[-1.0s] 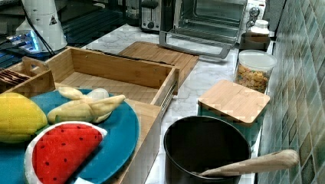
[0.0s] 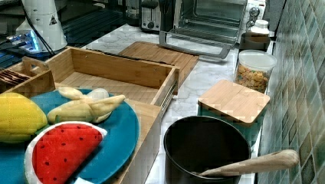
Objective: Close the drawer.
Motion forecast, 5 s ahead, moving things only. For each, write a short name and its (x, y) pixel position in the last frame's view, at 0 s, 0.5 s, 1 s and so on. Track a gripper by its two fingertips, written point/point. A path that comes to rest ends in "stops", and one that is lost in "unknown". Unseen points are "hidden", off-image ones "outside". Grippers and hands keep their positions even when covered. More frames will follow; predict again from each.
wooden drawer: (113, 81) (113, 81) (113, 81) (113, 81) (113, 81) (112, 82) (108, 86) (98, 94) (75, 116) (72, 120) (70, 122)
black robot gripper: outside outside outside (145, 51)/(148, 51) (125, 59)/(128, 59) (125, 60)/(128, 60) (123, 63)/(126, 64) (119, 70)/(122, 71) (102, 88)/(105, 89) (97, 91)/(100, 92) (95, 93)/(98, 93)

